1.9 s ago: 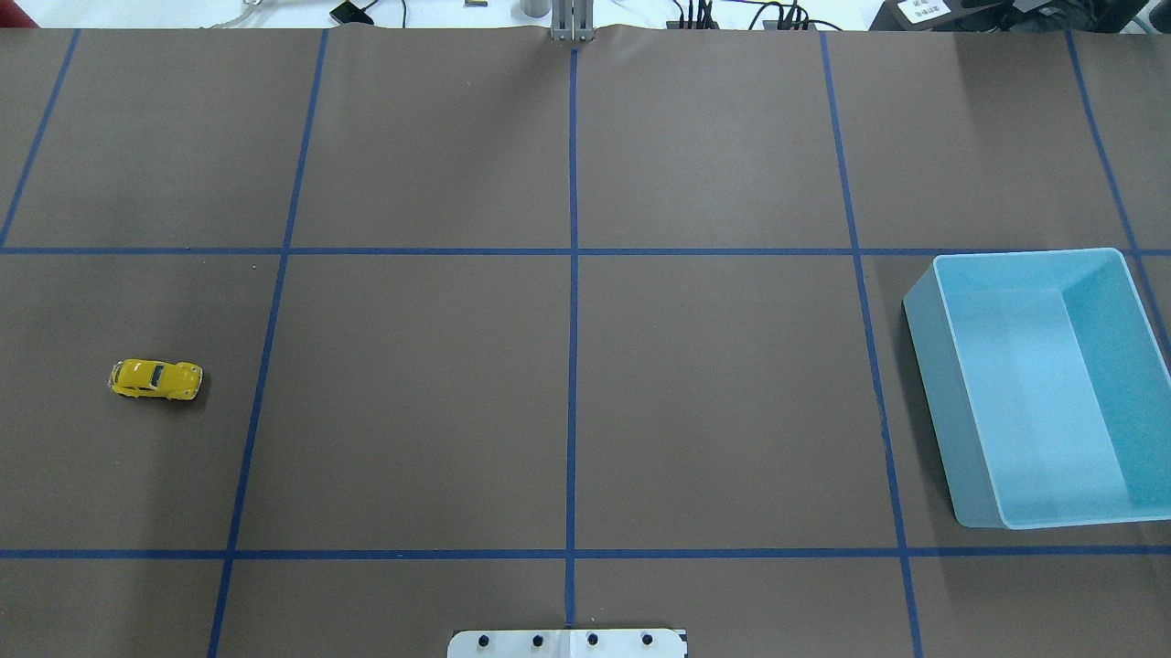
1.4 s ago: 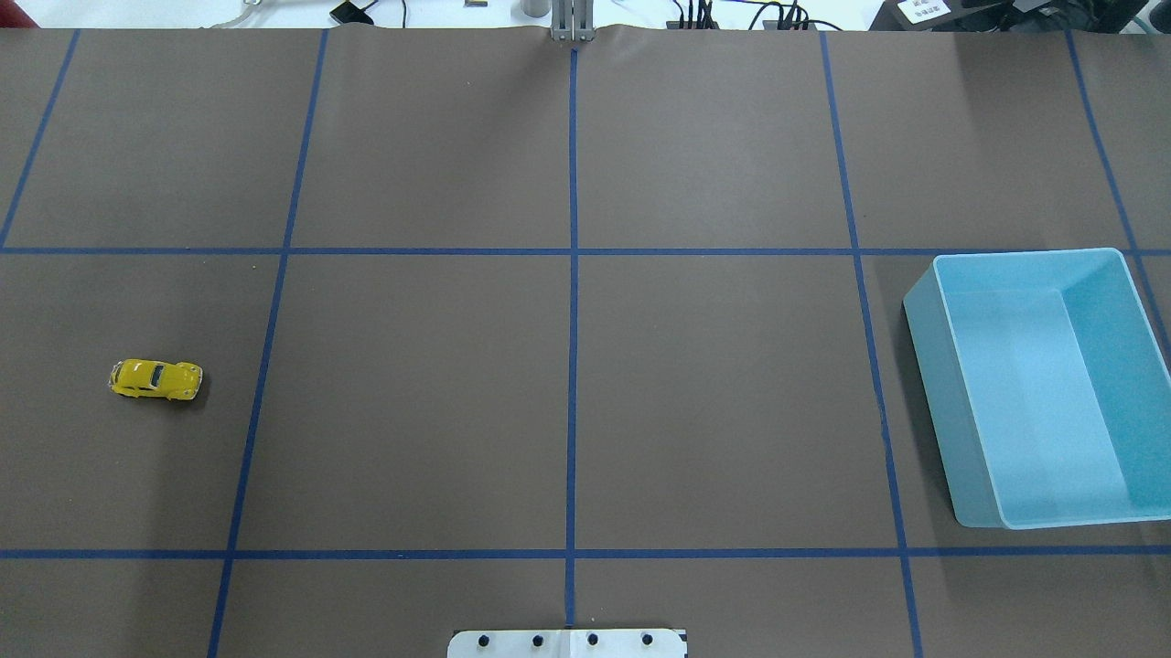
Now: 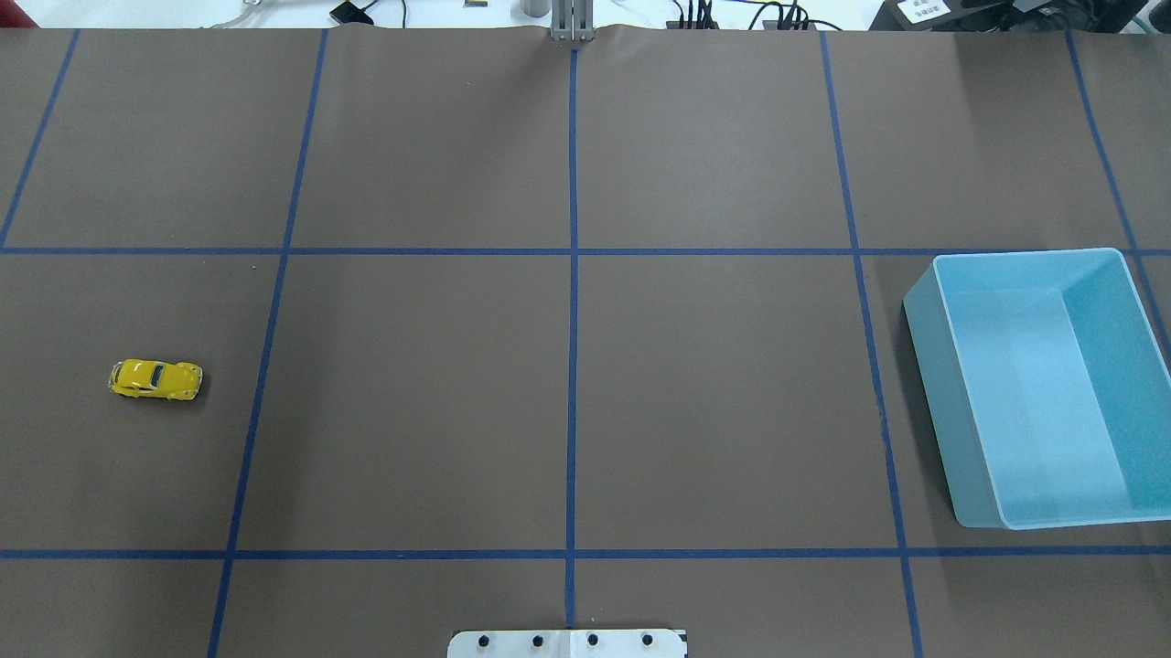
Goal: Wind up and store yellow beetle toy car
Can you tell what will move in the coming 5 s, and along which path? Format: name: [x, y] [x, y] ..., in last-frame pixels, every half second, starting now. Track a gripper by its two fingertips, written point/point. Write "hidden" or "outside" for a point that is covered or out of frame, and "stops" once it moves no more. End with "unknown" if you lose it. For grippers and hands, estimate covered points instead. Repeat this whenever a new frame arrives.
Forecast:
robot's left gripper: outside outside/[13, 396] [36, 357]/[29, 428] [49, 345]/[43, 414] [74, 314]/[69, 385] [94, 321]/[71, 391] [121, 334]/[95, 402] [132, 337]/[109, 403] [143, 335]/[120, 400] [154, 341]/[130, 405] [159, 353]/[135, 415]

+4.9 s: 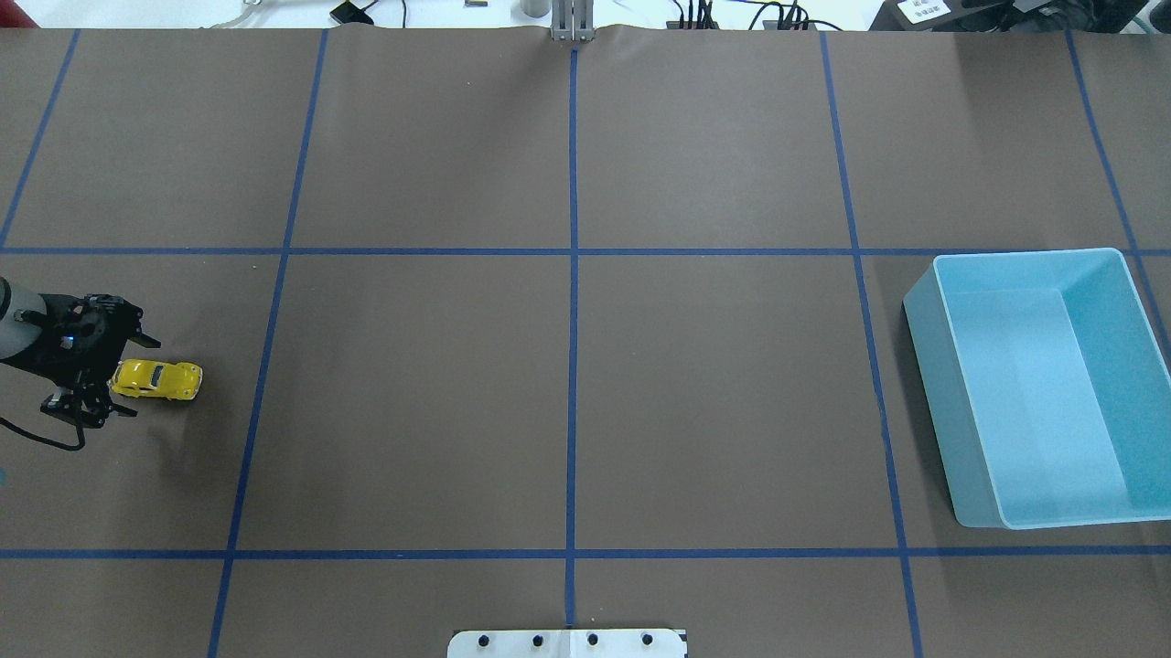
yellow beetle toy car: [156, 378] [156, 379] [165, 380] [207, 341] [305, 333] [358, 359] [350, 368] [343, 377] [330, 382] [314, 385] [292, 387]
robot's left gripper: [157, 350]/[133, 413] [163, 364]/[143, 417] [167, 370]/[155, 402] [214, 331]/[203, 365] [318, 319]/[308, 354] [363, 350]/[353, 384] [355, 367]/[344, 399] [347, 370]/[337, 401] [332, 375]/[321, 406] [318, 377]/[307, 408] [299, 378]/[289, 409]

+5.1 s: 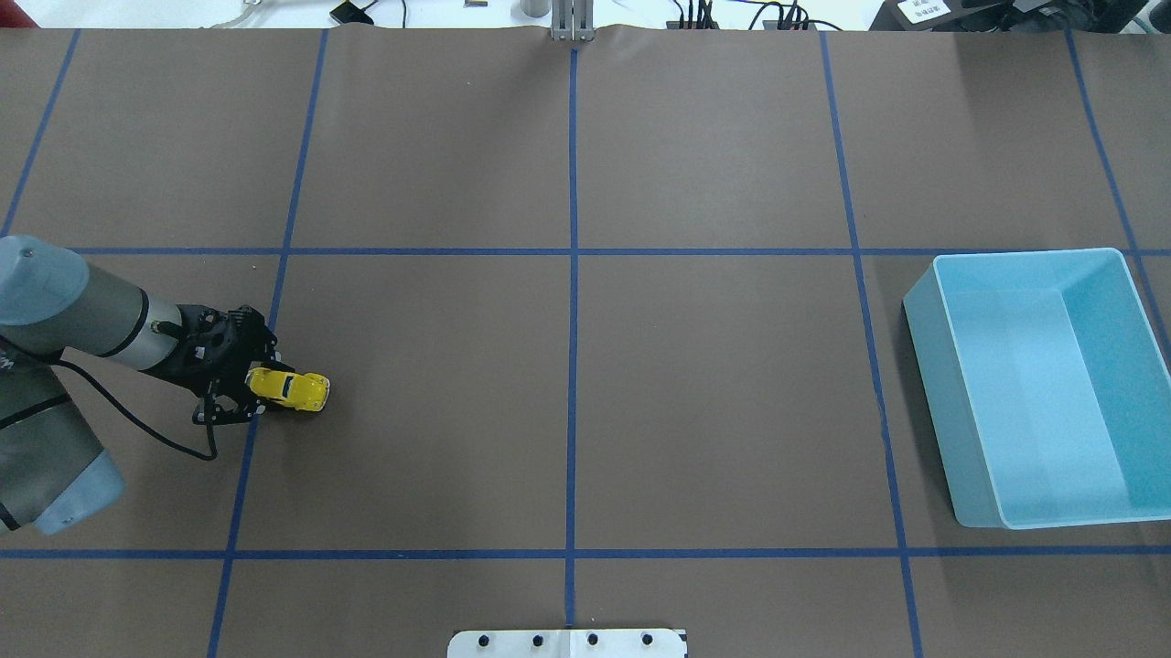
yellow beetle toy car: [285, 387] [274, 389] [265, 389] [269, 389] [346, 398] [510, 419] [791, 451] [885, 463] [895, 464] stops
robot's left gripper: [292, 378]/[282, 410] [279, 379]/[269, 411] [270, 379]/[260, 411] [269, 378]/[258, 412] [265, 355]/[243, 420] [255, 344]/[234, 409] [204, 313]/[188, 378] [66, 284]/[66, 345] outside outside outside

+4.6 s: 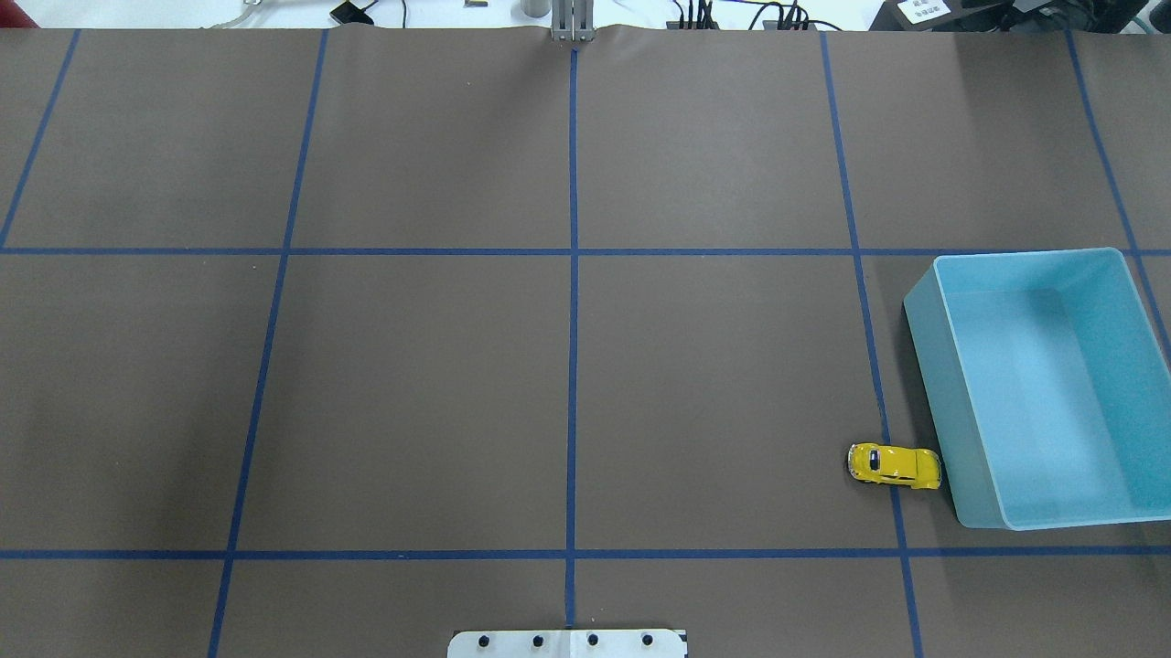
robot's right gripper: outside [1164, 257]/outside [1067, 290]/[1110, 232] [937, 320]/[958, 248] [867, 436]/[873, 361] [884, 494]/[882, 419] [901, 522]/[896, 448] [906, 519]/[898, 447] [913, 491]/[904, 435] [887, 483]/[880, 430] [881, 474]/[877, 439]

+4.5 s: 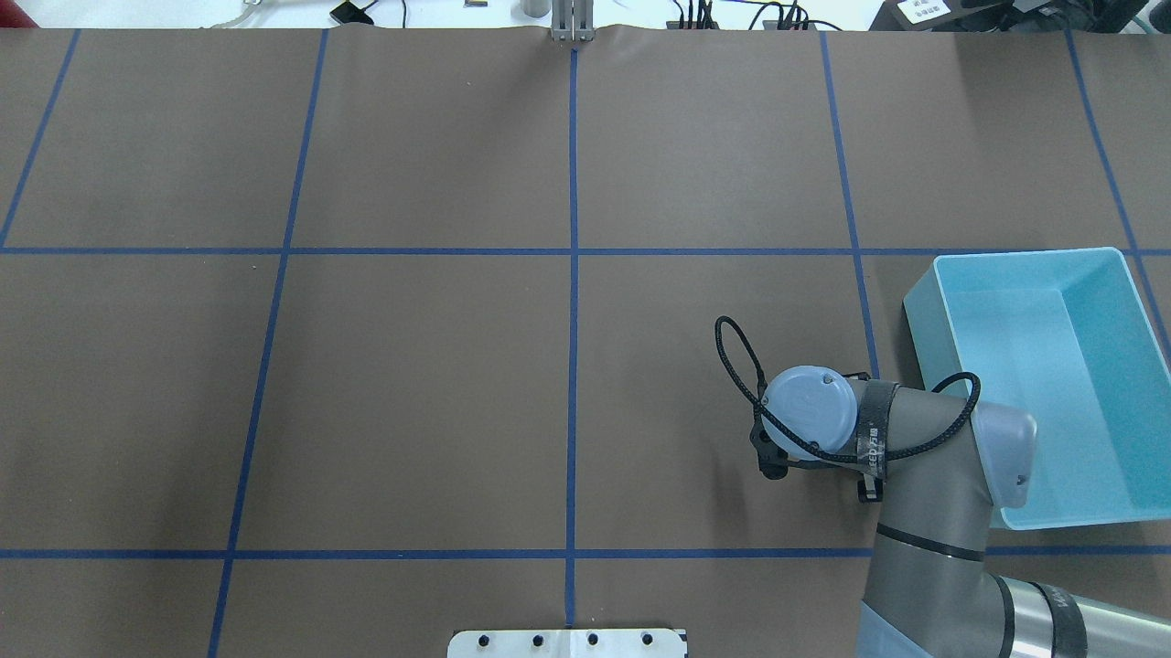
yellow beetle toy car: hidden hidden hidden [937, 327] [1016, 339] [1036, 362] [1004, 388] stops
robot's right gripper: [888, 483]/[881, 430] [881, 474]/[876, 439] [897, 444]/[895, 409] [946, 365]/[946, 328] [1036, 381]/[1036, 344] [1085, 386]/[1088, 337] [1116, 346]/[1138, 277] outside outside outside outside

